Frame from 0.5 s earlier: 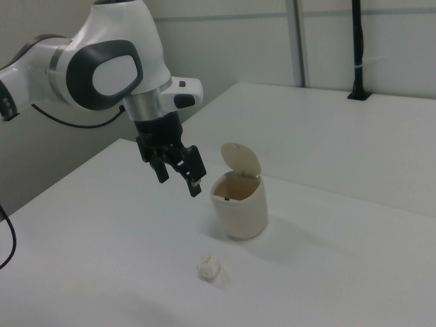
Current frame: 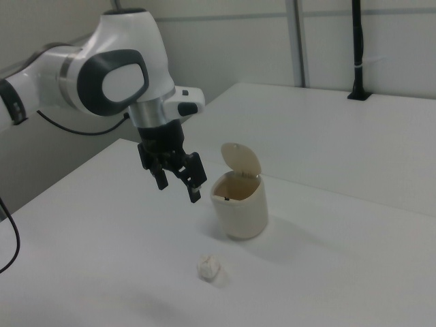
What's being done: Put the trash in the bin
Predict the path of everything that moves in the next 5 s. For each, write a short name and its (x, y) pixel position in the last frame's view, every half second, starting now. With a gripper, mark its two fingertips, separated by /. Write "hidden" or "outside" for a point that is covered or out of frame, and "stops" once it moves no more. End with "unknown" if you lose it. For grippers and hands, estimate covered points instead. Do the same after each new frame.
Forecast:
gripper: (196, 200)/(166, 188) (196, 226)/(162, 221) (209, 255)/(177, 251) (218, 271)/(193, 268) (215, 261)/(203, 259) (222, 197)/(211, 197) (235, 185)/(215, 181) (227, 191)/(202, 184) (199, 181)/(173, 173) (198, 190)/(170, 183) (197, 191)/(169, 182)

